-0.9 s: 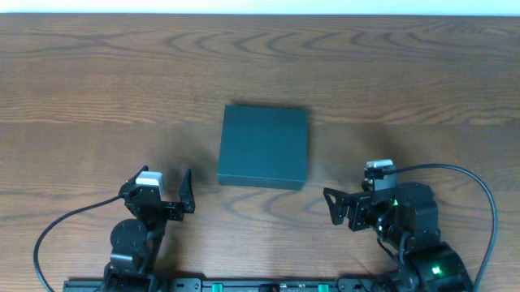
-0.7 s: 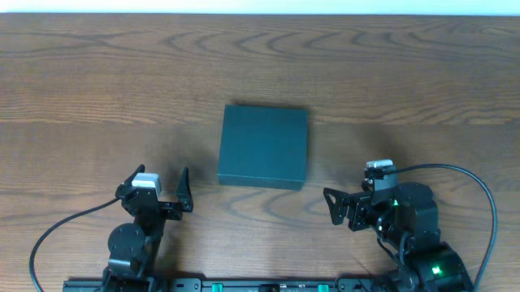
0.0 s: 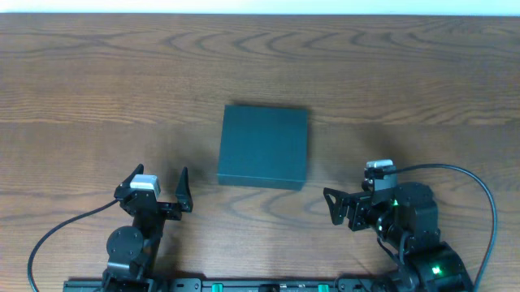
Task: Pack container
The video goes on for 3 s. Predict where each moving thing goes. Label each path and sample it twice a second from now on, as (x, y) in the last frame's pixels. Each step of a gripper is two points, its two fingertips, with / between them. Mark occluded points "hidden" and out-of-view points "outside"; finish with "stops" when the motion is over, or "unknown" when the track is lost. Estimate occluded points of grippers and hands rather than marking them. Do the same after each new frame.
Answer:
robot's right gripper: (325, 190)/(361, 184) (326, 191)/(362, 185) (345, 185)/(386, 179) (349, 181)/(391, 175) stops

